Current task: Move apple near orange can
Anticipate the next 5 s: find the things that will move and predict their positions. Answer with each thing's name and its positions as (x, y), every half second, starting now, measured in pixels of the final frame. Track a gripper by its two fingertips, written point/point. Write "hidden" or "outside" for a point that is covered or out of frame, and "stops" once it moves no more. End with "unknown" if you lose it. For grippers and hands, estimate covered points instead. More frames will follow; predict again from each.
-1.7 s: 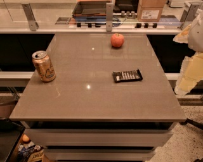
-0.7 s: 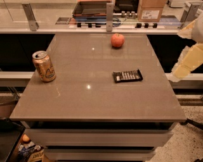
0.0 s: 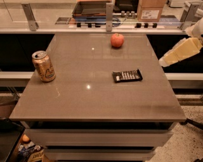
robot gripper with yellow fingers: (161, 63)/(186, 31) (151, 51)/(180, 30) (141, 43)/(170, 28) (131, 38)/(158, 27) (125, 38)/(150, 28) (120, 39)/(143, 29) (115, 41)/(137, 31) (111, 42)/(132, 33) (109, 43)/(129, 34) (108, 43)/(128, 34) (107, 44)/(125, 35)

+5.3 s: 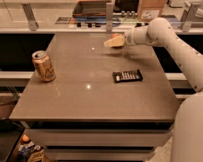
red apple: (117, 40) (116, 40) (114, 41) (111, 41) (110, 41) (110, 41) (111, 41) (115, 39) (115, 36) (112, 39) (107, 41)
robot gripper with yellow fingers: (105, 44)/(123, 35) (104, 45)/(121, 36) (104, 44)/(117, 36) (105, 44)/(113, 37) (105, 44)/(111, 37) (104, 44)/(111, 38) (106, 43)/(112, 37) (109, 41)/(115, 35) (110, 39)/(116, 33) (107, 41)/(113, 34) (101, 44)/(107, 37)

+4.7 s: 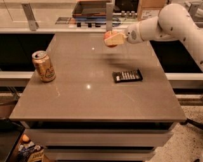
red apple: (111, 39) (105, 42) (98, 45) (93, 52) (87, 59) (81, 63) (76, 65) (72, 68) (71, 70) (70, 71) (69, 71)
robot gripper with yellow fingers: (106, 42)/(112, 35) (99, 45)/(105, 38) (92, 49)/(99, 40) (86, 56)/(92, 47) (80, 63)/(86, 54) (74, 67)/(80, 58) (69, 70)/(75, 60) (66, 73)/(72, 63) (64, 76)/(70, 66) (63, 76)/(69, 66) (62, 77)/(68, 67)

